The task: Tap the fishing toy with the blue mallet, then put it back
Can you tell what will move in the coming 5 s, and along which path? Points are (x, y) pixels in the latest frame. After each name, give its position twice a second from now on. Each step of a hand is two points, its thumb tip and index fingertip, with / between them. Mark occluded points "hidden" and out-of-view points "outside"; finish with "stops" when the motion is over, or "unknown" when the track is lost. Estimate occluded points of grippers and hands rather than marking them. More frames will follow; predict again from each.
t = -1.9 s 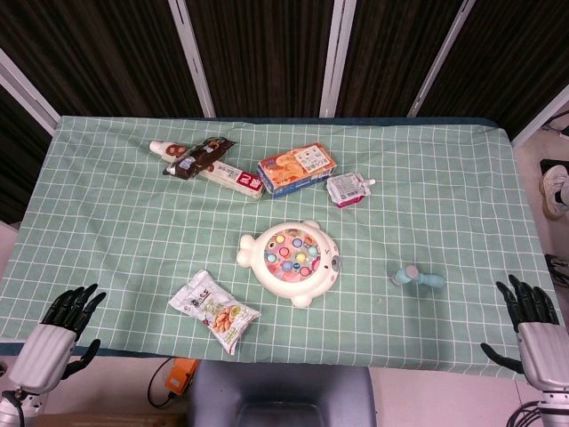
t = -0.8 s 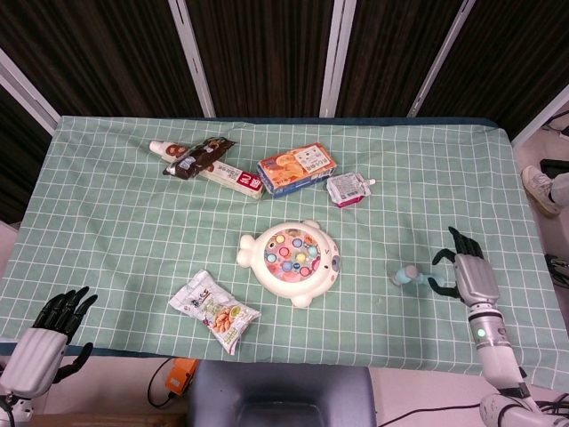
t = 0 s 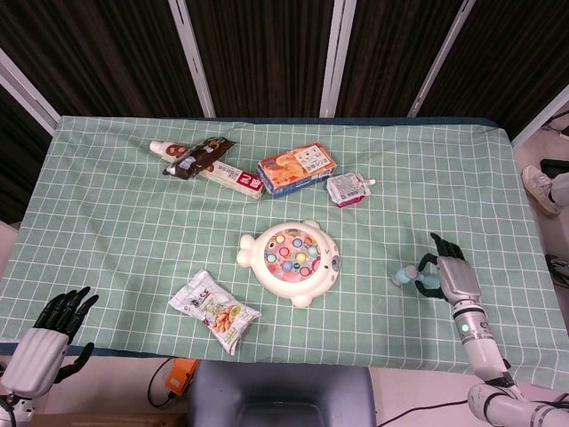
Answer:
blue toy mallet: (417, 278) (417, 278) (417, 278) (417, 278) (417, 278) (417, 277) (415, 275) (415, 273) (414, 270) (414, 263) (374, 256)
right hand: (416, 281)/(420, 270) (414, 280)/(417, 271) (411, 280)/(416, 271) (411, 281)/(415, 270) (411, 281)/(415, 270) (411, 280)/(417, 271) (410, 279)/(420, 272) (409, 278)/(420, 271) (408, 275)/(419, 270) (407, 268)/(417, 262) (371, 262)/(381, 254)

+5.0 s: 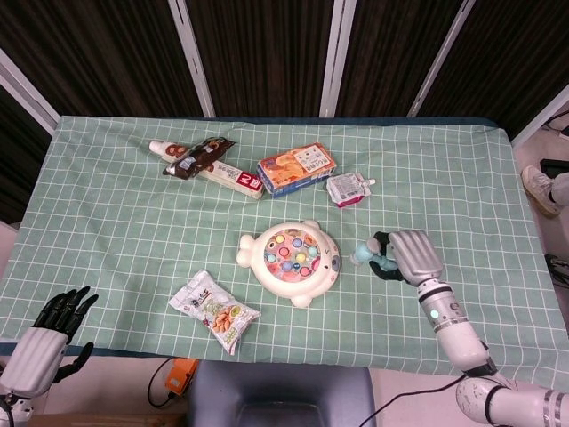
blue toy mallet: (374, 256) (305, 257) (301, 257) (295, 258) (292, 259) (293, 259) (300, 254) (305, 253) (311, 248) (316, 243) (315, 245)
right hand: (371, 262)/(381, 254) (308, 264)/(312, 254) (306, 266)/(308, 253) (302, 268)/(303, 254) (299, 270)/(300, 255) (300, 270)/(300, 255) (308, 265)/(307, 249) (312, 264)/(311, 249) (318, 260)/(317, 244) (324, 255)/(322, 239) (322, 257)/(320, 242)

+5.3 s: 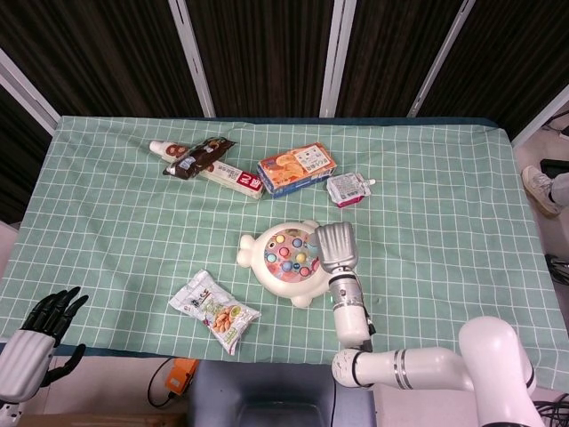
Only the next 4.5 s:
blue toy mallet: (315, 246) (337, 248) (384, 258) (409, 267) (410, 270) (417, 272) (425, 273) (430, 273) (433, 274) (435, 274)
left hand: (83, 345)/(87, 296) (83, 344)/(87, 296) (89, 343)/(95, 295) (93, 342)/(100, 294) stops
right hand: (321, 258)/(319, 243) (343, 257)/(341, 240) (385, 264)/(383, 246) (409, 271)/(407, 253) (412, 273)/(409, 254) (419, 275)/(415, 255) (425, 276)/(422, 255) (430, 276)/(426, 255) (433, 276)/(426, 251) (437, 278)/(430, 241)

